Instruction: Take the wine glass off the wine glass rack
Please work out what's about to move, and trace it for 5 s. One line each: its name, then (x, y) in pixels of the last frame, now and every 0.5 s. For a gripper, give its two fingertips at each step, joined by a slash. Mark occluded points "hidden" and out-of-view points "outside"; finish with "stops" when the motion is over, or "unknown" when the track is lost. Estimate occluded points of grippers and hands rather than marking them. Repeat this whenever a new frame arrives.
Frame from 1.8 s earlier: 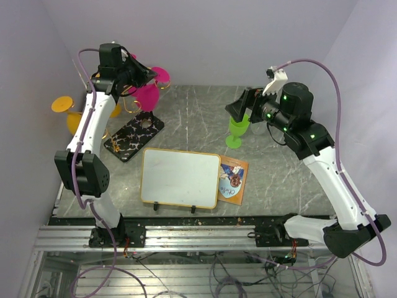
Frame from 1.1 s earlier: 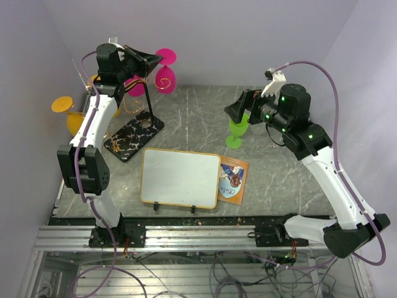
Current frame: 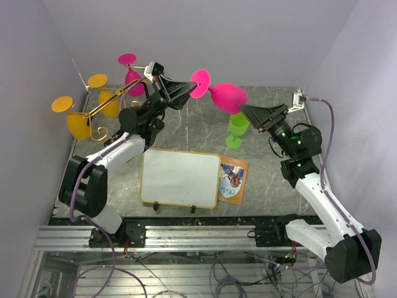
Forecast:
pink plastic wine glass: (220, 94) (228, 97) (265, 82) (287, 111) (295, 135) (286, 138) (284, 140) stops
robot's left gripper: (197, 85)/(197, 85) (200, 86)/(200, 85) (208, 96)/(197, 88) (208, 98)/(207, 90) (190, 97)/(198, 92) (164, 96)/(179, 92) (152, 100)/(169, 96) (146, 101)/(164, 96) (132, 89)/(151, 80) (121, 71)/(135, 56) (115, 68)/(125, 55)
robot's right gripper: (240, 104)/(242, 105) (249, 105)/(247, 103) (265, 92)/(265, 92) (296, 107)/(296, 108) (294, 124)/(295, 125) (283, 127)/(284, 128) (282, 129)/(283, 130) (281, 118)/(292, 132) (293, 99)/(308, 119) (282, 102)/(299, 119) (279, 101)/(296, 118)

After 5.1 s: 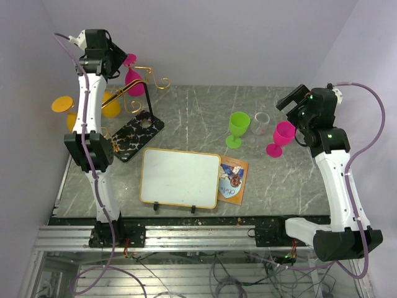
pink plastic wine glass: (132, 76) (133, 76) (131, 77) (124, 76) (124, 75) (125, 74) (132, 70) (150, 59) (183, 52) (218, 86) (229, 93)
robot's left gripper: (116, 69)/(125, 57) (118, 66)/(125, 57) (120, 61)/(123, 58) (122, 54)/(123, 53) (121, 54)/(121, 54) (125, 51)/(125, 51) (131, 48)/(131, 48) (141, 37)/(141, 37) (172, 29)/(172, 29) (198, 67)/(198, 67) (203, 73)/(203, 73)
robot's right gripper: (280, 101)/(297, 118) (280, 101)/(297, 118) (280, 102)/(297, 119) (280, 102)/(297, 118) (280, 101)/(297, 118) (279, 101)/(296, 119) (279, 101)/(296, 119) (279, 101)/(295, 118) (255, 94)/(270, 102) (247, 98)/(244, 95) (253, 101)/(249, 100)

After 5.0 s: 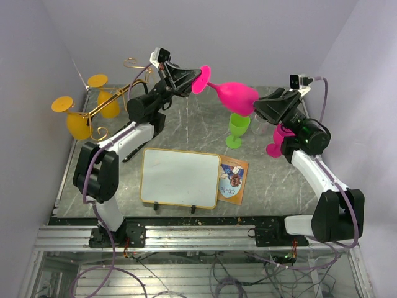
pink plastic wine glass: (228, 94) (242, 88) (275, 119) (278, 162) (277, 165) (276, 168) stops
robot's left gripper: (203, 72)/(203, 72) (212, 88)/(201, 81) (204, 96)/(206, 91) (191, 97)/(201, 94) (167, 98)/(183, 95) (138, 104)/(156, 98) (106, 101)/(123, 91) (89, 93)/(104, 76) (88, 91)/(98, 76) (88, 87)/(97, 73) (90, 88)/(95, 78)
robot's right gripper: (253, 101)/(248, 100) (262, 79)/(262, 79) (281, 114)/(281, 115) (277, 152)/(277, 152) (276, 160)/(276, 160) (271, 158)/(273, 160) (267, 150)/(280, 163) (268, 133)/(285, 151) (274, 121)/(291, 140) stops

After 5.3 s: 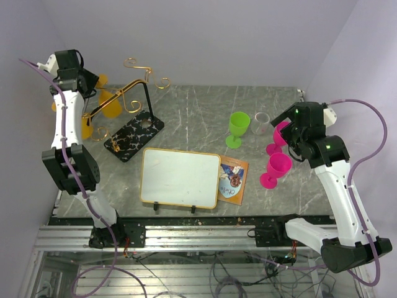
orange plastic wine glass: (106, 97) (96, 99) (93, 98) (96, 100) (106, 94) (119, 77) (125, 57) (182, 61) (226, 87) (233, 91) (246, 93)
robot's left gripper: (92, 87)/(96, 80) (92, 79)/(93, 78) (94, 76)/(94, 76) (94, 78)/(94, 78) (104, 76)/(104, 76) (111, 59)/(111, 59) (111, 45)/(111, 45) (153, 49)/(153, 49) (203, 73)/(203, 73) (204, 75)/(204, 75) (212, 79)/(205, 77)
robot's right gripper: (275, 121)/(291, 140) (275, 120)/(291, 140) (275, 120)/(291, 140) (274, 120)/(290, 140) (274, 120)/(290, 140) (274, 120)/(290, 139) (272, 117)/(287, 134) (261, 101)/(274, 112) (251, 99)/(255, 101) (255, 103)/(254, 102) (263, 109)/(263, 108)

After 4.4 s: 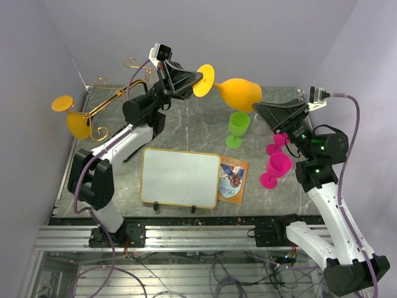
orange plastic wine glass: (230, 91) (242, 92) (265, 94) hidden (308, 171) (303, 171) (299, 170) (297, 167) stops
robot's left gripper: (205, 76)/(205, 76) (207, 76)/(205, 75) (221, 93)/(205, 84) (210, 96)/(209, 88) (194, 98)/(201, 92) (158, 89)/(170, 83) (130, 91)/(145, 82) (103, 101)/(124, 90) (81, 106)/(100, 90) (66, 119)/(75, 97) (52, 124)/(56, 101)
robot's right gripper: (254, 103)/(253, 102) (260, 107)/(259, 107) (280, 96)/(280, 96) (311, 124)/(311, 125) (312, 155)/(313, 156) (300, 159)/(300, 159) (298, 158)/(301, 161) (304, 136)/(314, 151) (285, 125)/(303, 141) (278, 129)/(299, 144) (278, 127)/(300, 141)

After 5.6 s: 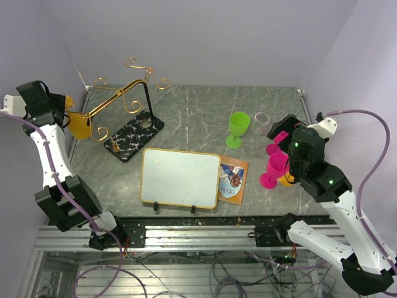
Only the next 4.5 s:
orange plastic wine glass: (73, 119) (71, 120) (65, 123) (65, 124) (72, 121) (81, 109) (75, 72) (145, 54) (202, 87) (207, 101)
robot's left gripper: (59, 117)/(60, 100) (58, 111)/(59, 104) (56, 103)/(56, 102) (58, 102)/(58, 102) (63, 100)/(63, 100) (74, 90)/(74, 90) (67, 62)/(67, 62) (120, 38)/(120, 38) (183, 79)/(183, 79) (185, 95)/(185, 95)
robot's right gripper: (275, 123)/(297, 137) (274, 123)/(296, 137) (274, 122)/(296, 136) (274, 123)/(296, 136) (274, 123)/(296, 137) (276, 122)/(297, 137) (277, 123)/(297, 138) (251, 123)/(268, 128) (223, 110)/(237, 107) (233, 111)/(228, 104)

